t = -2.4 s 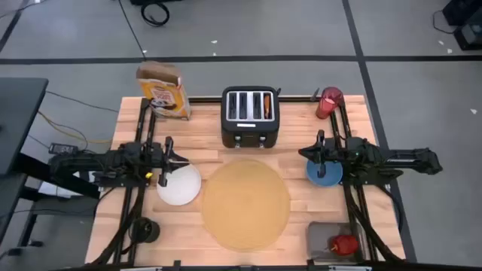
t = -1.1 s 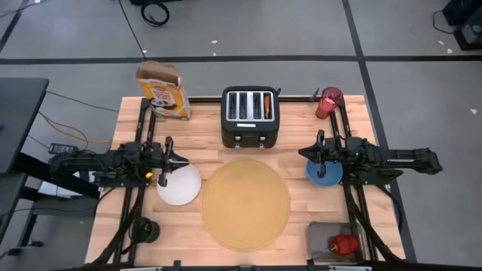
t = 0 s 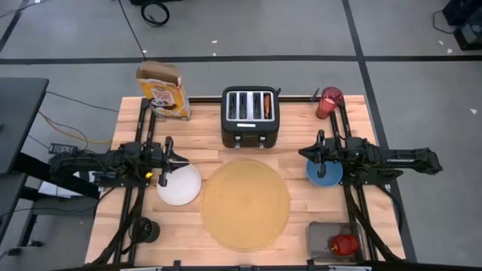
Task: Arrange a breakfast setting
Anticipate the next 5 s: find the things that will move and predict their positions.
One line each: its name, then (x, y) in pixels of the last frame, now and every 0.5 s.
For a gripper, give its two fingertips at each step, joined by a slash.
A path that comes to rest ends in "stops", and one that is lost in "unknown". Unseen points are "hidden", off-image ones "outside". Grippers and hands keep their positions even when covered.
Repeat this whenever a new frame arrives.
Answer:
blue bowl: (324, 170) (324, 170) (324, 170) (324, 170) (324, 170) (324, 170) (324, 170) (322, 170) (297, 173) (272, 178) (250, 192)
robot's left gripper: (190, 161)/(190, 164) (190, 161)/(190, 164) (190, 161)/(190, 164) (190, 161)/(190, 164) (190, 161)/(190, 164) (190, 161)/(190, 164) (189, 159)/(188, 161) (180, 147)/(179, 148) (177, 150)/(175, 151) stops
robot's right gripper: (298, 151)/(298, 150) (298, 151)/(298, 150) (298, 147)/(298, 146) (303, 139)/(303, 138) (288, 149)/(288, 149) (306, 183)/(308, 182) (305, 182)/(313, 179) (304, 179)/(309, 177) (302, 177)/(302, 177) (272, 203)/(272, 203) (257, 210)/(257, 209)

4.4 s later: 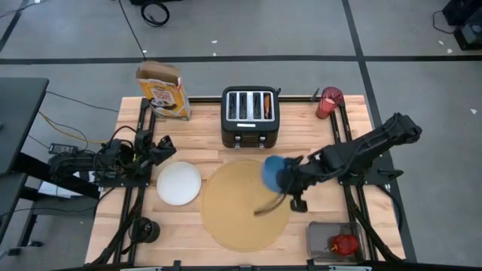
blue bowl: (278, 175) (256, 188) (244, 197) (246, 197) (246, 197) (246, 197) (246, 196) (248, 190) (250, 184) stops
round tan placemat: (246, 205) (246, 205) (246, 205) (246, 205) (246, 205) (246, 205) (246, 204) (248, 198) (249, 193) stops
robot's left gripper: (178, 150)/(176, 152) (178, 150)/(176, 152) (178, 150)/(176, 151) (178, 150)/(176, 151) (178, 148)/(177, 150) (137, 141)/(134, 144) (172, 159)/(169, 161) (180, 195)/(178, 197) (186, 206)/(184, 208) (193, 201)/(193, 202) (218, 191)/(217, 198)
robot's right gripper: (280, 194)/(280, 194) (256, 210)/(256, 209) (261, 209)/(261, 209) (264, 211)/(261, 209) (271, 215)/(269, 205) (274, 219)/(274, 211) (274, 209)/(274, 201) (276, 200)/(275, 193) (280, 191)/(279, 183) (274, 170)/(275, 162) (273, 168)/(274, 158)

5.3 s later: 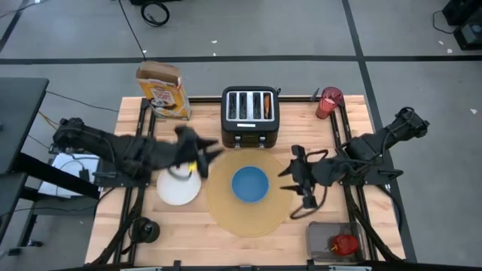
yellow cereal box: (164, 91) (164, 91) (164, 91) (164, 91) (163, 93) (163, 98) (174, 106) (185, 114) (193, 120) (201, 125) (206, 126)
robot's left gripper: (220, 140)/(225, 148) (191, 77)/(200, 83) (164, 76)/(171, 87) (168, 83)/(172, 95) (167, 94)/(168, 102) (167, 105)/(167, 105) (164, 101)/(164, 101) (178, 107)/(178, 107) (179, 126)/(179, 126) (184, 123)/(184, 123) (188, 123)/(188, 123)
robot's right gripper: (280, 189)/(278, 178) (284, 197)/(281, 186) (277, 182)/(276, 171) (275, 179)/(275, 168) (275, 178)/(274, 167) (273, 178)/(273, 167) (280, 143)/(283, 127) (282, 145)/(287, 129) (253, 150)/(255, 133) (243, 143)/(242, 127) (241, 138)/(235, 121)

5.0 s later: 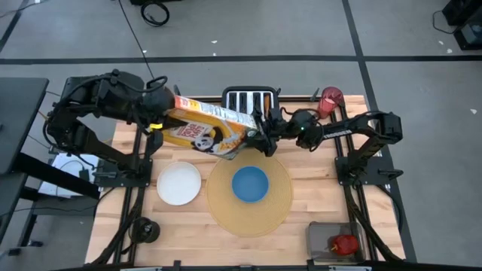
yellow cereal box: (206, 126) (212, 124) (225, 131) (237, 139) (256, 148) (274, 158) (289, 166) (292, 165) (296, 166) (294, 166) (292, 167)
robot's left gripper: (188, 123)/(188, 123) (195, 122)/(195, 122) (195, 117)/(195, 123) (157, 114)/(152, 124) (191, 103)/(192, 113) (220, 114)/(223, 123) (217, 129)/(220, 138) stops
robot's right gripper: (241, 138)/(235, 121) (239, 131)/(234, 117) (241, 131)/(236, 119) (267, 138)/(261, 126) (307, 157)/(300, 146) (314, 164)/(309, 153) (309, 165)/(304, 154) (315, 163)/(311, 153) (323, 163)/(318, 154) (316, 164)/(312, 155) (314, 166)/(310, 157)

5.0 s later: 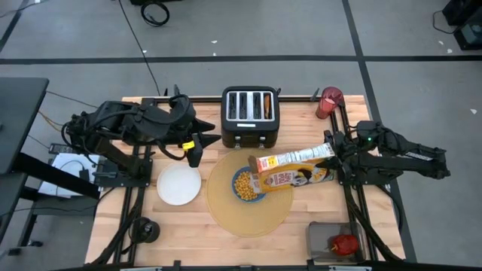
yellow cereal box: (292, 167) (292, 168) (292, 168) (291, 169) (295, 168) (298, 167) (300, 164) (309, 156) (319, 129) (319, 118) (316, 111)
robot's left gripper: (217, 128)/(221, 137) (217, 126)/(221, 135) (217, 126)/(221, 135) (217, 126)/(221, 135) (219, 127)/(223, 136) (220, 126)/(225, 135) (220, 120)/(225, 130) (211, 115)/(216, 126) (207, 114)/(213, 124) (255, 133)/(261, 145) (276, 123)/(284, 143)
robot's right gripper: (314, 166)/(310, 157) (314, 166)/(310, 158) (314, 167)/(310, 158) (314, 166)/(310, 157) (316, 168)/(311, 159) (323, 165)/(317, 156) (326, 161)/(321, 152) (336, 153)/(328, 144) (351, 137)/(342, 127) (351, 123)/(342, 112) (345, 121)/(336, 110)

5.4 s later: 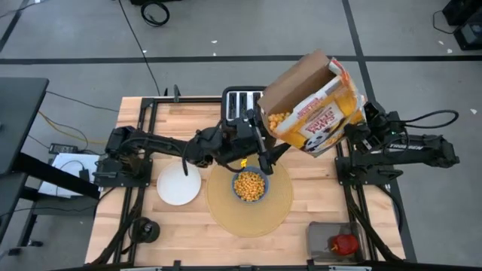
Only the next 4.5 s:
yellow cereal box: (313, 105) (307, 104) (301, 103) (294, 101) (282, 102) (257, 101) (218, 97) (179, 93) (166, 96) (160, 99)
robot's left gripper: (286, 120)/(294, 143) (291, 129)/(296, 153) (286, 115)/(294, 137) (284, 108)/(292, 127) (280, 110)/(284, 118) (249, 107)/(253, 115) (189, 97)/(197, 100) (174, 102)/(182, 101) (164, 105)/(171, 103) (158, 103)/(165, 102)
robot's right gripper: (342, 122)/(333, 110) (348, 119)/(338, 107) (334, 121)/(326, 109) (322, 125)/(315, 114) (311, 131)/(303, 116) (317, 141)/(309, 120) (325, 138)/(318, 119) (323, 136)/(315, 119) stops

